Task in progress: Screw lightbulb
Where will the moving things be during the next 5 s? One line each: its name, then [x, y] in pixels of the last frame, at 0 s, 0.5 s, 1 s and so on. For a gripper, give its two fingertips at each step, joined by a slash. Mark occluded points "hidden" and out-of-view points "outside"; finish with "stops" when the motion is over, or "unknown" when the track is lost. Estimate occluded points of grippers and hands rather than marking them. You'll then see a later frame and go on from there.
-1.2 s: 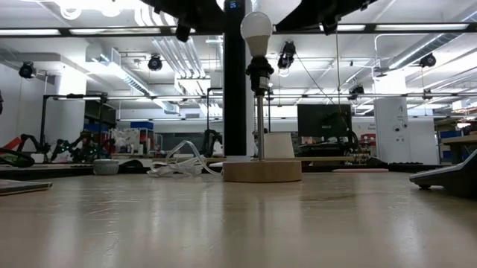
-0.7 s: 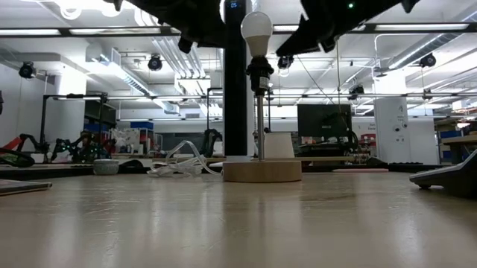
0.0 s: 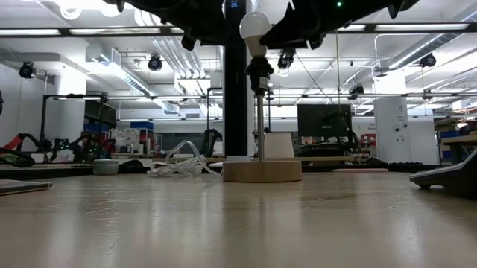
white lightbulb: [256, 39] [260, 37] [260, 25] [262, 21] [263, 17] [273, 21] [311, 66] [335, 135] [341, 163] stops
robot's left gripper: [243, 43]/[243, 43] [247, 37]/[247, 37] [250, 28]/[250, 28] [254, 21]/[254, 21] [255, 18]/[255, 18] [254, 19]/[254, 19] [250, 28]/[250, 28] [224, 70]/[224, 70] [202, 95]/[202, 95] [200, 100]/[200, 100] [182, 60]/[182, 60]
robot's right gripper: [262, 44]/[269, 47] [260, 39]/[265, 43] [258, 31]/[262, 35] [256, 25]/[259, 29] [256, 24]/[258, 27] [266, 32]/[269, 34] [309, 76]/[313, 76] [344, 151]/[346, 148] [352, 177]/[353, 172] [344, 160]/[347, 154] [349, 110]/[353, 110]

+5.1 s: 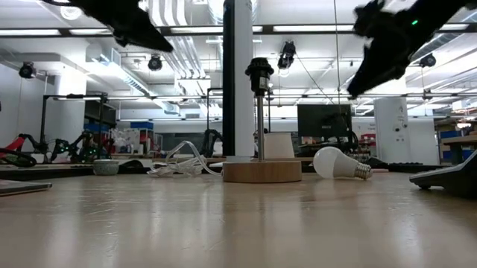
robot's left gripper: [174, 53]/[174, 53] [159, 44]/[159, 44] [150, 55]/[150, 55] [130, 66]/[130, 66] [125, 78]/[125, 78] [125, 72]/[125, 72] [127, 83]/[127, 83] [128, 103]/[128, 103] [127, 119]/[127, 119] [126, 128]/[126, 128] [124, 134]/[124, 134]
robot's right gripper: [349, 95]/[352, 97] [346, 45]/[345, 49] [371, 20]/[367, 25] [381, 34]/[377, 37] [381, 42]/[378, 44] [375, 56]/[374, 56] stops

